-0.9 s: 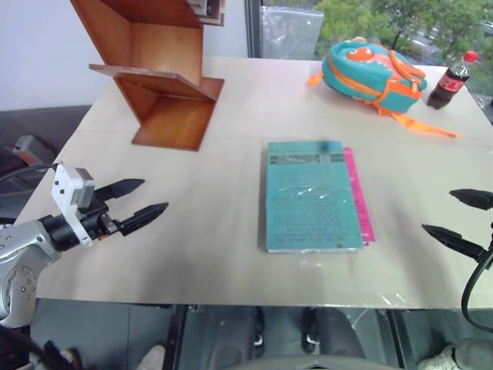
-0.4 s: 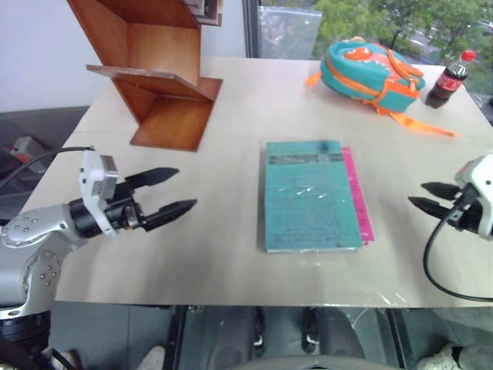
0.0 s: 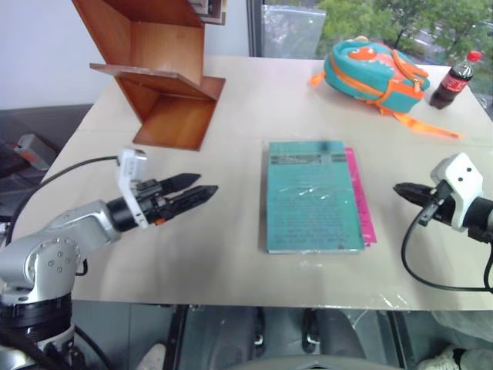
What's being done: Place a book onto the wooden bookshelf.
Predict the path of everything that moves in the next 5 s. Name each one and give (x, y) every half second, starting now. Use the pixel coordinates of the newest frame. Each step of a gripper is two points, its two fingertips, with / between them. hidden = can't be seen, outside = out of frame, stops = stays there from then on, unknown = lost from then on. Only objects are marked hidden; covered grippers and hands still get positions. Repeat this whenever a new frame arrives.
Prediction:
teal book: (312, 194) (312, 194) (312, 194) (310, 191) (291, 101) (213, 30) (156, 42) (147, 52) (148, 57) stops
left gripper: (201, 176)/(218, 187) (256, 191)/(260, 188) (283, 197)/(290, 180) (283, 191)/(287, 186) (258, 126)/(263, 120) (205, 45)/(207, 32) (171, 50)/(171, 35) (189, 78)/(196, 77) (219, 105)/(234, 123) (273, 110)/(280, 113) (240, 88)/(245, 86)
right gripper: (396, 184)/(393, 188) (377, 195)/(358, 243) (372, 193)/(347, 239) (371, 193)/(345, 238) (369, 172)/(343, 214) (368, 143)/(339, 183) (363, 101)/(331, 146) (359, 82)/(324, 128) (354, 70)/(318, 117) (360, 143)/(327, 180) (372, 151)/(337, 185)

